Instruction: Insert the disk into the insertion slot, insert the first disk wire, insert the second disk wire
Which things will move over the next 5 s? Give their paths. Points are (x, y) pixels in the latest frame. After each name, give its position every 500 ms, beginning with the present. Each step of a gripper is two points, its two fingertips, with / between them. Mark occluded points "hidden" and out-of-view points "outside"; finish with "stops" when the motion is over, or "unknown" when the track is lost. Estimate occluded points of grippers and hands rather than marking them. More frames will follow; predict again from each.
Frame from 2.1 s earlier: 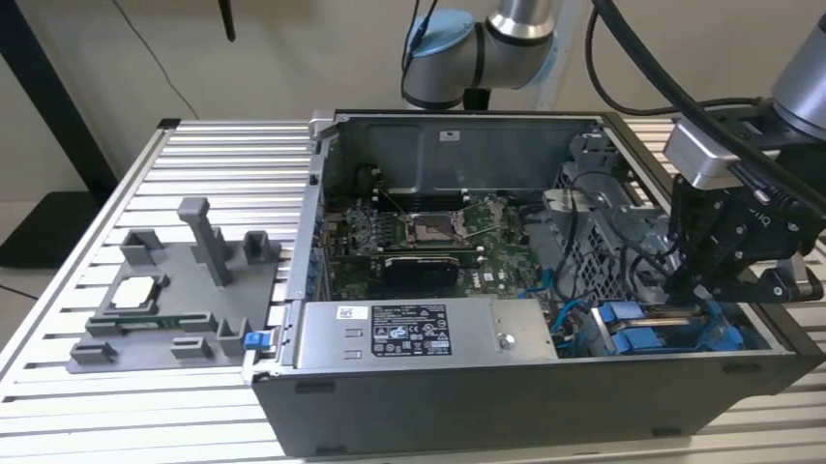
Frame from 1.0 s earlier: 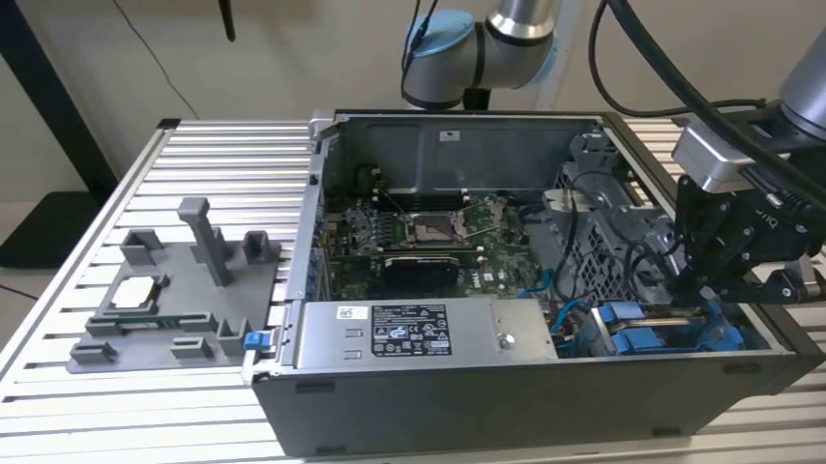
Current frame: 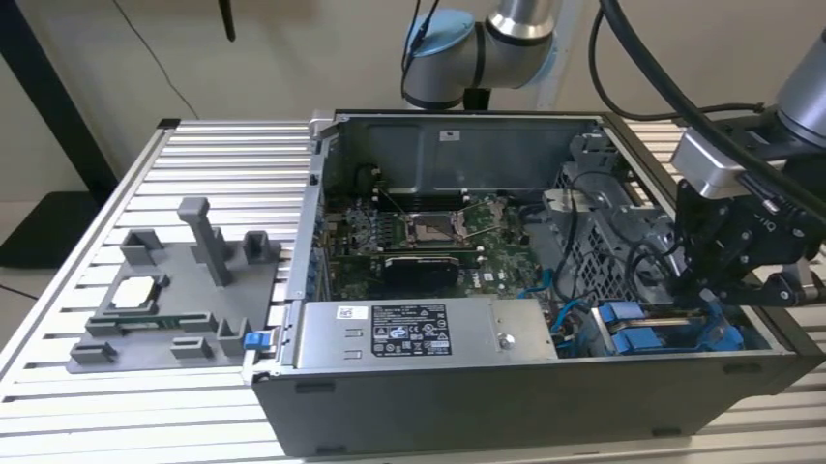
gripper: (683, 298)/(683, 298) (684, 299)/(684, 299) (683, 297)/(683, 297) (682, 297)/(682, 297) (682, 297)/(682, 297) (681, 297)/(681, 297) (681, 297)/(681, 297) (680, 298)/(680, 298) (679, 300)/(679, 300) (661, 259)/(709, 335) (666, 252)/(715, 328)

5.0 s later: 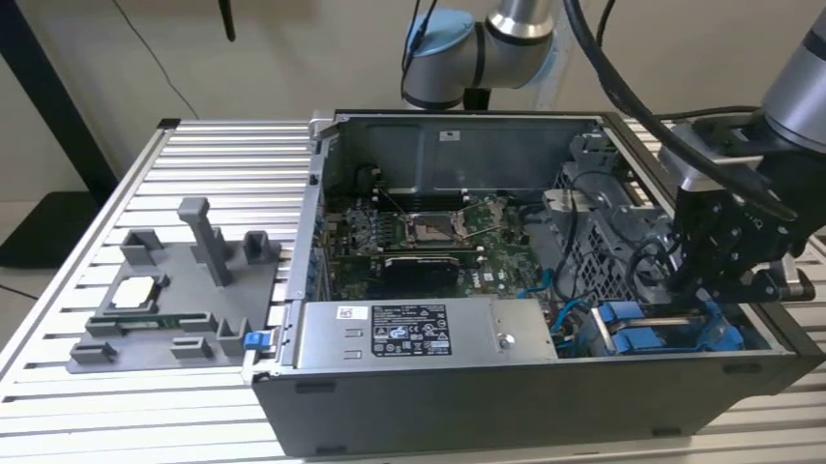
gripper: (666, 252)/(715, 328) (672, 243)/(724, 319) (680, 232)/(734, 308) (687, 221)/(745, 298) (692, 215)/(751, 292) (692, 215)/(751, 291) (692, 215)/(751, 291) (693, 215)/(752, 291) (701, 214)/(763, 291) (702, 212)/(763, 287) (701, 206)/(760, 278)

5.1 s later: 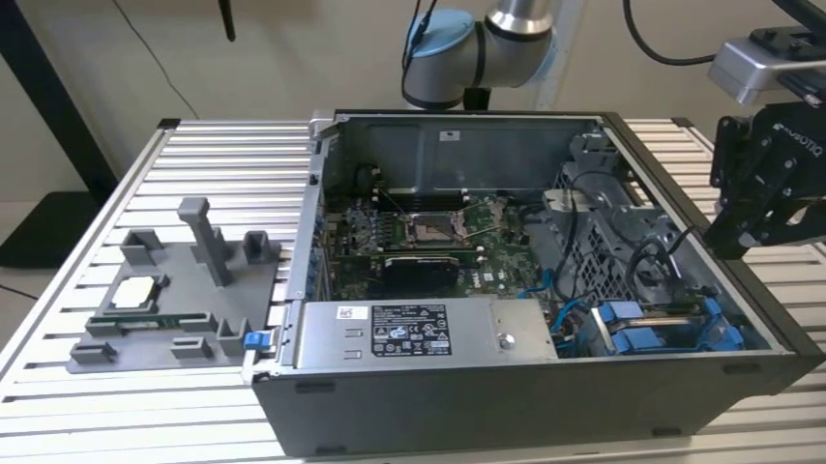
gripper: (700, 204)/(759, 276) (697, 197)/(753, 266) (694, 190)/(749, 257) (693, 187)/(747, 253) (693, 187)/(747, 252) (693, 187)/(747, 252) (694, 187)/(748, 252) (701, 187)/(756, 251) (711, 186)/(767, 250) (708, 188)/(764, 252) (707, 192)/(762, 258)

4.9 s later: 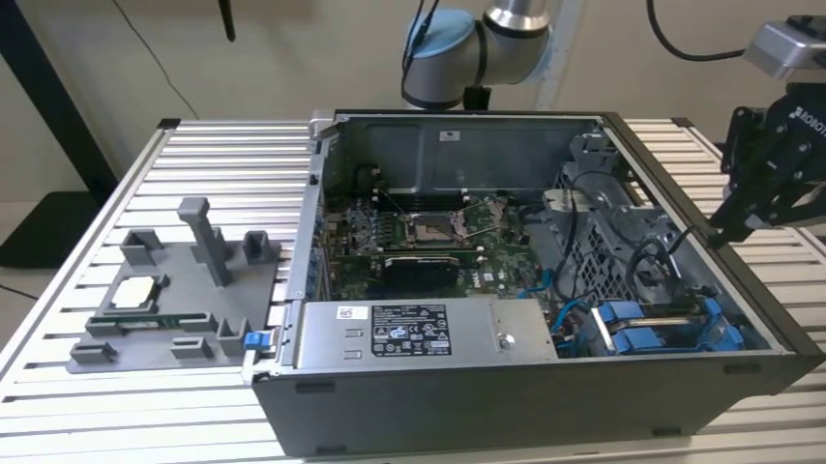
black disk cable: (663, 253) (663, 253) (663, 252) (662, 251) (657, 249) (652, 247) (648, 244) (640, 245) (631, 247) (628, 252) (627, 254)
gripper: (707, 191)/(762, 256) (706, 195)/(761, 261) (703, 193)/(755, 260) (715, 235)/(715, 235) (711, 235)/(711, 235) (706, 228)/(706, 228) (691, 226)/(691, 226) (670, 227)/(670, 227) (650, 231)/(650, 231) (645, 239)/(645, 239) (644, 244)/(644, 244)

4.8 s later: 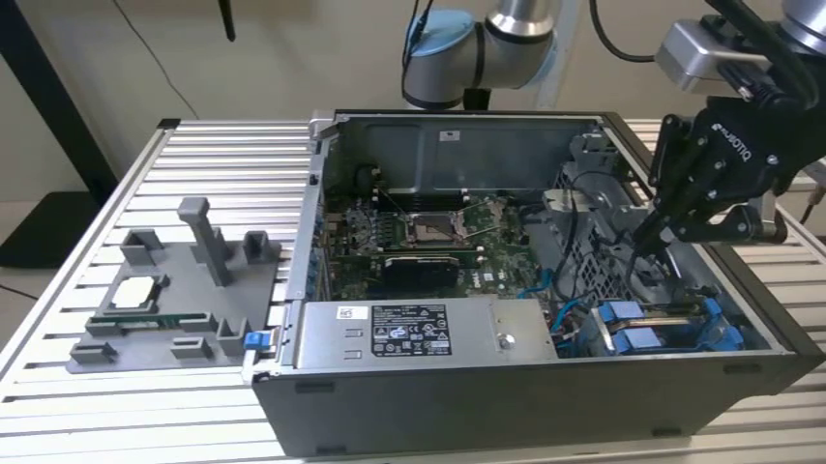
gripper: (645, 244)/(645, 244) (644, 244)/(644, 244) (646, 247)/(646, 247) (649, 256)/(649, 256) (654, 260)/(654, 260) (660, 263)/(660, 263) (667, 268)/(667, 268) (670, 271)/(670, 271) (672, 273)/(672, 273) (677, 279)/(677, 279) (674, 284)/(674, 284)

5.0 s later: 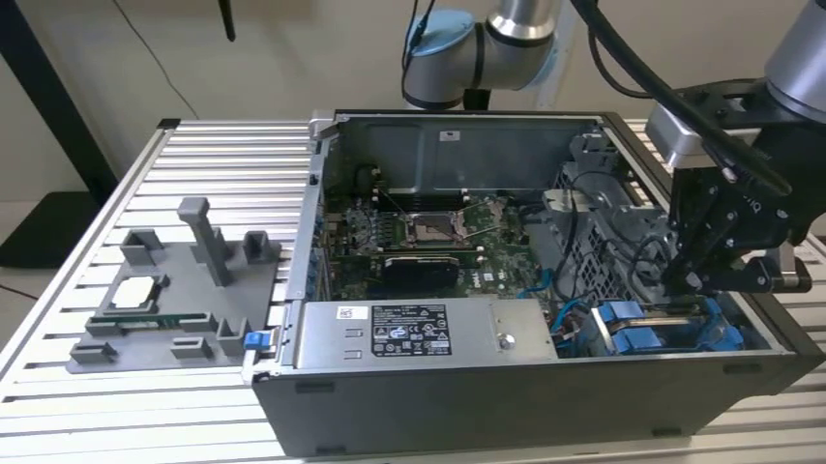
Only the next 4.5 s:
gripper: (674, 284)/(674, 284) (676, 284)/(676, 284) (673, 288)/(673, 288) (670, 293)/(670, 293) (669, 294)/(669, 294) (669, 294)/(669, 294) (669, 294)/(669, 294) (667, 295)/(667, 295) stops

